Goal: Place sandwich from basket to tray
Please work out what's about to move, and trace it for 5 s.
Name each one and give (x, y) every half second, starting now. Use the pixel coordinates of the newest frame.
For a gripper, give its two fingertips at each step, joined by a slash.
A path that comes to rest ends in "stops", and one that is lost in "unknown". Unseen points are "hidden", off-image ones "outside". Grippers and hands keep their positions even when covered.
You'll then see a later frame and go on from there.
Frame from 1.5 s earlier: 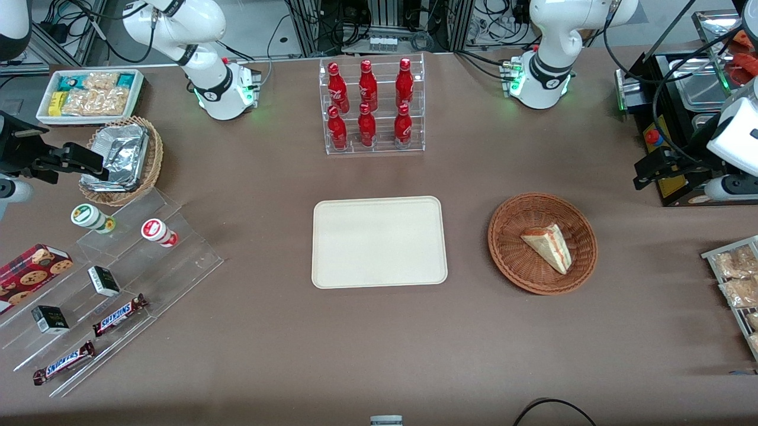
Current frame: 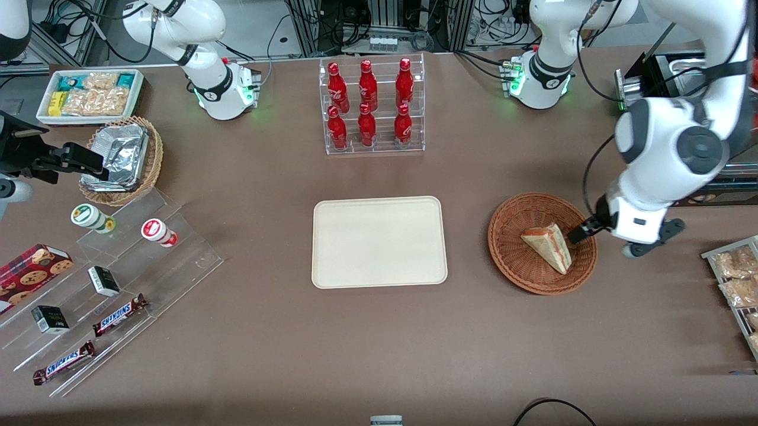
triangular sandwich: (548, 246) (549, 247) (549, 248) (548, 251) (551, 251) (520, 247) (456, 242) (408, 231) (384, 231) (376, 236) (374, 234)
gripper: (573, 240)/(603, 223) (551, 237)/(576, 218) (543, 247)/(567, 229) (539, 246)/(551, 238) (554, 243)/(560, 239) (512, 233)/(519, 230) (446, 222)/(453, 220) (397, 213)/(404, 212) (381, 217)/(387, 217) (373, 223)/(379, 224) (363, 226)/(384, 227)

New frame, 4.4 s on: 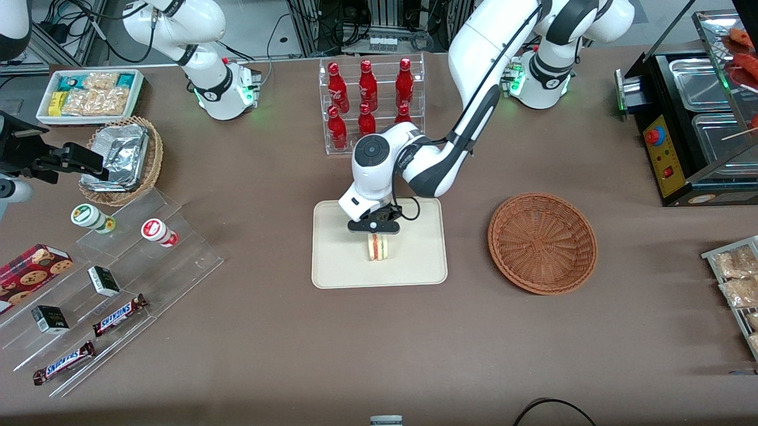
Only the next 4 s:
gripper: (375, 224)/(381, 224) (367, 225)/(382, 226) (366, 221)/(401, 218) (442, 209)/(482, 195) (563, 182)/(607, 169) (646, 171)/(692, 163) (655, 176)/(701, 170) (651, 183)/(698, 178) (646, 183)/(694, 179)

